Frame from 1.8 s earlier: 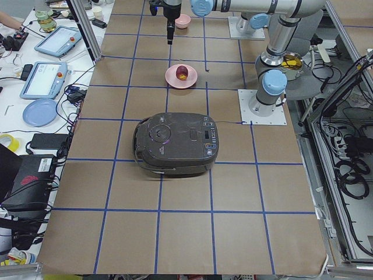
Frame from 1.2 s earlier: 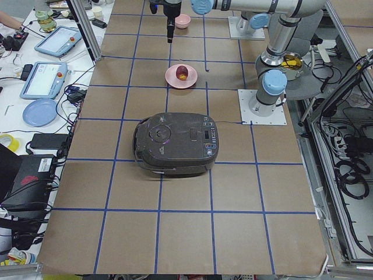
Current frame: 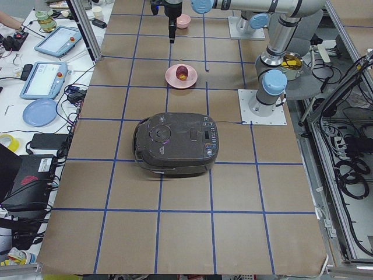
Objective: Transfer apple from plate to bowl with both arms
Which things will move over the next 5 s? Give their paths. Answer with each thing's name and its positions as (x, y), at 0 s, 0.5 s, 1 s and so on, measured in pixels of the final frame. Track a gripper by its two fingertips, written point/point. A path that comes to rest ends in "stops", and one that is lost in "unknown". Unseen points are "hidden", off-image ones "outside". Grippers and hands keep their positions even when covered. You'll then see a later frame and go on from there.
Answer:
robot's left gripper: (172, 44)/(173, 33) (172, 44)/(173, 33) (173, 46)/(174, 34) (174, 46)/(174, 34) (174, 46)/(174, 34) (174, 46)/(174, 34) (173, 47)/(174, 35) (174, 56)/(174, 45) (179, 71)/(179, 60) (181, 77)/(180, 66) (181, 77)/(179, 66)
robot's right gripper: outside outside outside outside outside outside outside outside outside (180, 18)/(179, 11) (182, 21)/(181, 18)

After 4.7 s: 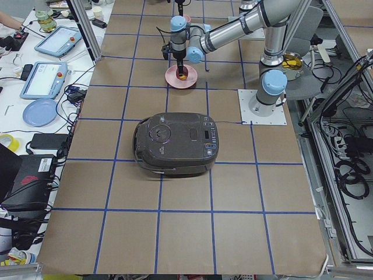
red apple: (182, 73) (182, 73) (181, 73) (181, 72) (179, 66) (176, 59) (174, 50) (174, 39) (174, 40) stops
small pink bowl: (182, 22) (180, 25) (178, 28) (176, 31) (176, 35) (177, 40) stops
robot's left gripper: (181, 77)/(179, 66) (181, 76)/(180, 66) (183, 78)/(182, 68) (183, 78)/(182, 71) (177, 70)/(176, 62) (176, 65)/(176, 58) (175, 57)/(174, 49) (176, 45)/(173, 37) (176, 43)/(173, 35) (177, 45)/(174, 37) (177, 44)/(174, 34)
robot's right gripper: (181, 21)/(181, 15) (182, 20)/(182, 18) (180, 20)/(180, 20) (178, 28)/(178, 28) (179, 36)/(179, 36) (176, 36)/(177, 32) (173, 14)/(175, 6) outside outside stops

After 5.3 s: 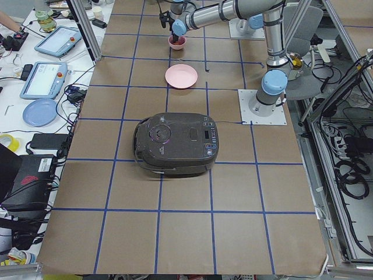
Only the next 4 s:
robot's left gripper: (174, 44)/(171, 33) (170, 53)/(169, 43) (170, 55)/(170, 43) (172, 48)/(173, 37) stops

